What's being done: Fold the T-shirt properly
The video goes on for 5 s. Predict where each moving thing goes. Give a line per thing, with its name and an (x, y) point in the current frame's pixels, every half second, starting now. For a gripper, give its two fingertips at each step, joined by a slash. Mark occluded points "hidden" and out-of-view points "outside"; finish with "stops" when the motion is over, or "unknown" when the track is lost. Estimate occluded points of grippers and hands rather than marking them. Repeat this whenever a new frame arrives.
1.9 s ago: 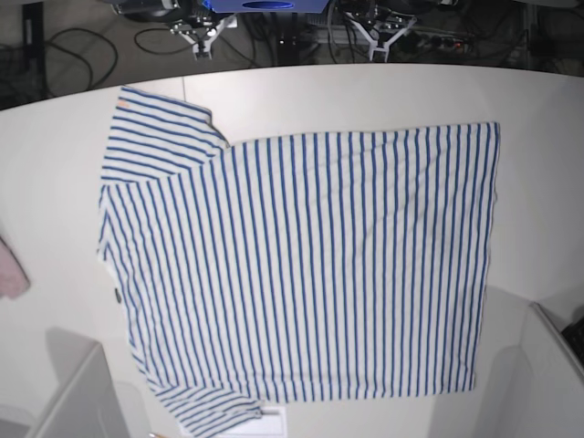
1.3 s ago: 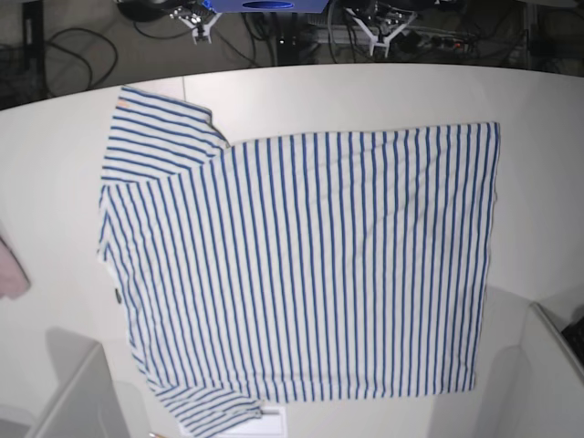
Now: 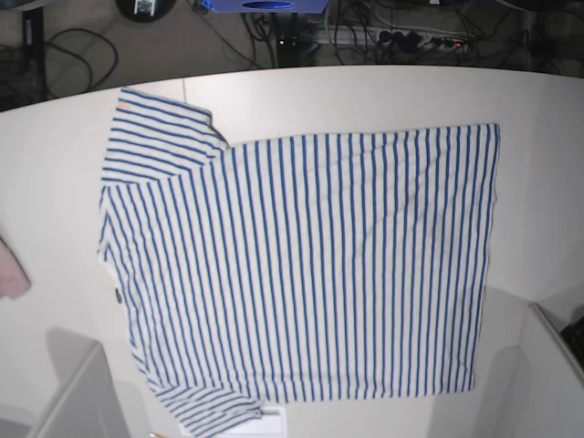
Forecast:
blue and white striped T-shirt: (295, 262) (295, 262) (295, 262) (295, 262) (295, 262) (295, 262) (295, 262) (295, 262) (295, 262) (295, 262) (299, 250)
robot's left gripper: outside (456, 55)/(455, 55) (466, 99)/(465, 99) (506, 135)/(474, 138) (526, 134)/(495, 137) (526, 134)/(502, 142) (527, 127)/(505, 137) (506, 131)/(488, 146) (494, 143)/(479, 159) (482, 150)/(481, 151) (489, 138)/(488, 139)
robot's right gripper: outside (123, 64)/(123, 64) (136, 162)/(136, 162) (96, 181)/(74, 167) (115, 158)/(97, 143) (130, 157)/(113, 146) (127, 144)/(127, 143) stops

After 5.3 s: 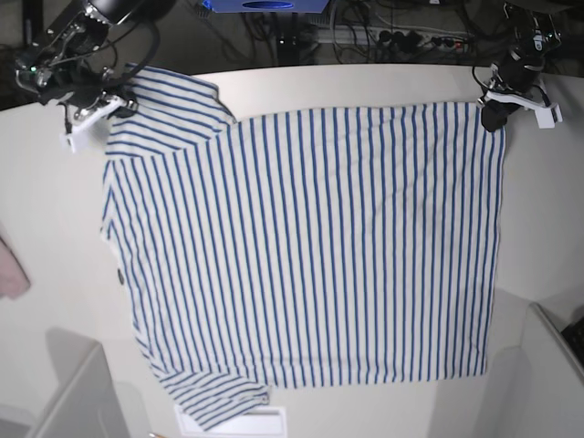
blue and white striped T-shirt: (301, 243) (301, 251) (302, 260) (303, 269) (307, 280) (310, 292) stops
robot's left gripper: (489, 128)/(488, 129) (485, 123)/(483, 124) (494, 163)/(492, 163) (507, 195)/(505, 196) (523, 211)/(521, 212) (525, 215)/(524, 216) (510, 230)/(509, 231) (512, 238)/(510, 239) (528, 258)/(501, 271) (559, 179)/(540, 199) (539, 161)/(524, 184)
robot's right gripper: (127, 118)/(127, 118) (128, 128)/(128, 128) (111, 176)/(111, 176) (109, 224)/(109, 224) (128, 261)/(128, 261) (140, 291)/(140, 290) (156, 312)/(156, 311) (148, 309)/(148, 309) (121, 285)/(118, 280) (108, 236)/(104, 220) (134, 216)/(131, 198)

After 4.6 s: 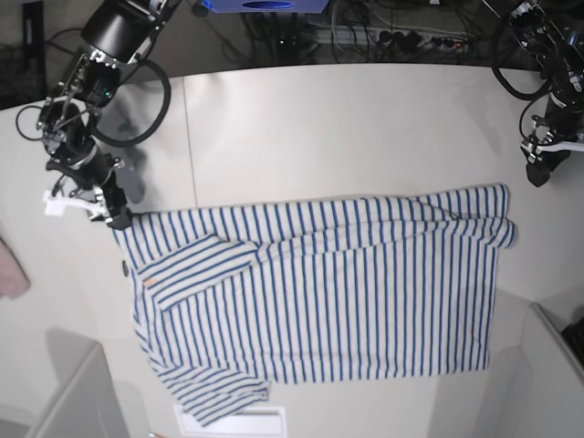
blue and white striped T-shirt: (308, 295) (308, 295) (308, 295) (309, 295) (308, 309) (307, 310) (309, 270) (309, 243) (309, 216) (313, 197) (317, 188)
robot's left gripper: (555, 166)/(536, 186) (537, 169)/(523, 192) (503, 198)/(487, 219) (487, 205)/(486, 206) (500, 253)/(499, 254) (522, 296)/(520, 297) (496, 170)/(495, 171) (496, 131)/(494, 131) (506, 125)/(504, 125) (504, 93)/(502, 93) (524, 99)/(522, 100)
robot's right gripper: (115, 230)/(111, 213) (130, 219)/(128, 200) (130, 227)/(128, 208) (128, 235)/(126, 221) (123, 259)/(123, 258) (102, 300)/(102, 299) (122, 186)/(122, 185) (129, 146)/(129, 145) (104, 136)/(104, 135) (110, 113)/(110, 112) (114, 112)/(114, 111)

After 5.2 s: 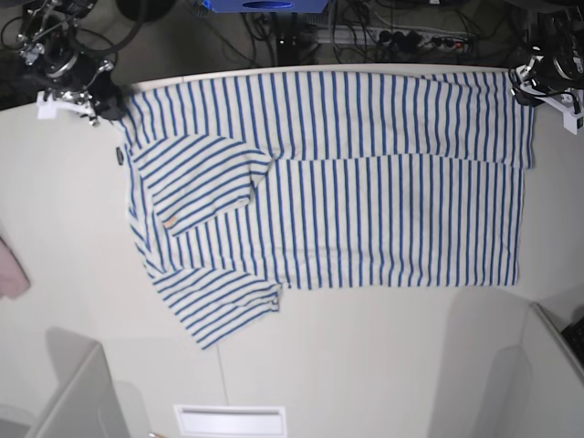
robot's left gripper: (530, 95)/(516, 101) outside/(552, 143) (540, 189)/(535, 191) (536, 189)/(535, 189) (536, 189)/(535, 189) (536, 189)/(536, 189) (573, 218)/(539, 239) (543, 264)/(511, 288) (523, 270)/(488, 290) (518, 270)/(494, 284) (499, 275)/(497, 276)
robot's right gripper: (112, 120)/(110, 109) (74, 148)/(72, 135) (111, 258)/(104, 243) (129, 307)/(113, 294) (161, 300)/(144, 291) (178, 300)/(160, 293) (168, 292)/(167, 292) stops

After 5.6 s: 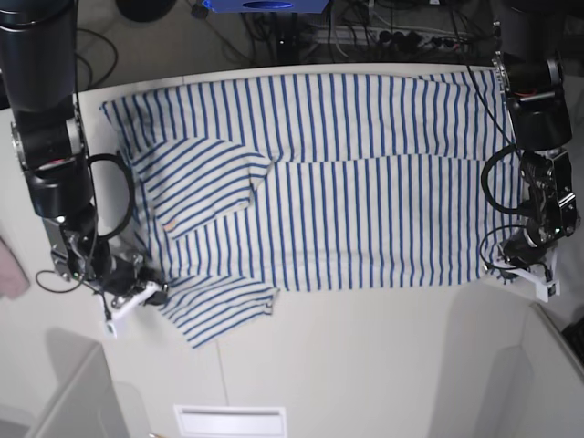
blue and white striped T-shirt: (318, 189) (318, 188) (318, 186) (318, 183) (318, 176) (320, 168) (322, 158) (320, 148) (315, 145) stops
robot's left gripper: (504, 276)/(503, 276) (520, 264)/(518, 264) (523, 268)/(522, 269) (538, 263)/(536, 264) (529, 246)/(527, 247) (538, 227)/(536, 227) (544, 224)/(542, 224) (542, 201)/(540, 201) (524, 162)/(522, 161) (521, 160)/(519, 160) (532, 162)/(510, 158)
robot's right gripper: (159, 305)/(158, 305) (152, 299)/(151, 298) (150, 300)/(149, 300) (153, 303)/(152, 302) (150, 291)/(150, 291) (144, 278)/(143, 278) (128, 257)/(127, 257) (124, 208)/(123, 208) (126, 194)/(126, 193) (120, 193)/(110, 190) (140, 257)/(121, 254)

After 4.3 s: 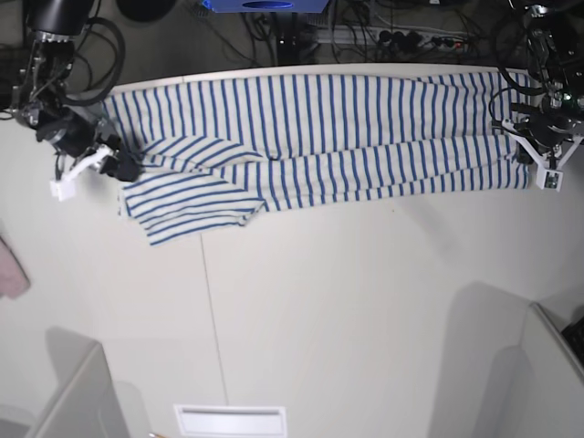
blue and white striped T-shirt: (315, 144) (315, 144) (315, 144) (315, 144) (315, 144) (316, 143) (318, 141) (318, 141) (318, 141) (314, 152) (301, 192)
robot's left gripper: (521, 161)/(519, 160) (522, 159)/(520, 159) (566, 173)/(517, 170) outside/(541, 169) outside/(541, 168) outside/(542, 168) outside/(539, 169) (579, 168)/(531, 169) (518, 154)/(518, 154) (502, 170)/(502, 170) (499, 216)/(499, 216)
robot's right gripper: (129, 186)/(122, 182) (121, 244)/(108, 241) (151, 256)/(130, 252) (165, 252)/(144, 250) (151, 248)/(150, 248) (136, 220)/(135, 220) (151, 163)/(150, 163) (150, 135)/(149, 135) (156, 155)/(156, 155) (163, 171)/(163, 171) (142, 214)/(142, 214)

